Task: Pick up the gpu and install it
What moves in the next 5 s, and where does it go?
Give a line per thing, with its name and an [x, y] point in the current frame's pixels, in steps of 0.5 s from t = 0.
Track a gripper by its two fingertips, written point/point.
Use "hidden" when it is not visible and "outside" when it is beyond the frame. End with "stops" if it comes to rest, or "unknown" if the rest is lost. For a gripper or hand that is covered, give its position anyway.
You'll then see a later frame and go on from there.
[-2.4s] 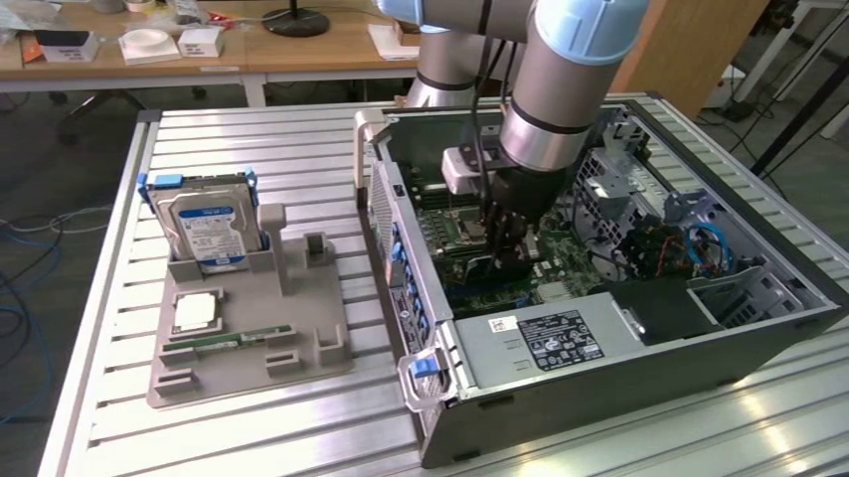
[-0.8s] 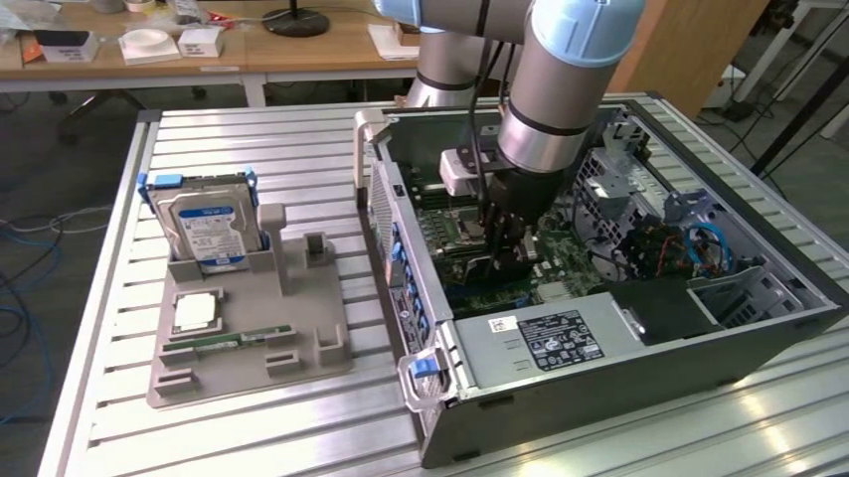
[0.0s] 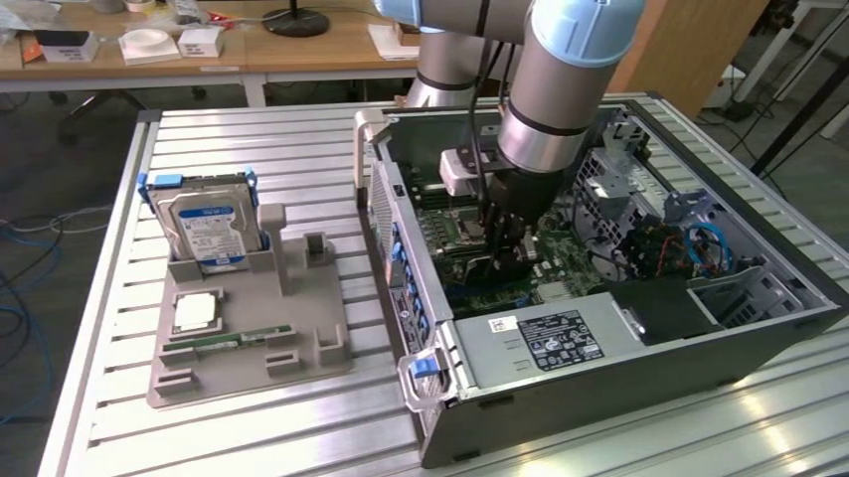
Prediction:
gripper: [483, 261]/[487, 271] [482, 259]/[488, 273] [480, 253]/[491, 278] [480, 249]/[492, 279] [482, 244]/[494, 274] [483, 238]/[496, 268] [484, 233]/[497, 263] [485, 233]/[496, 259] [487, 240]/[493, 253] [489, 245]/[491, 248] [490, 246]/[490, 247]

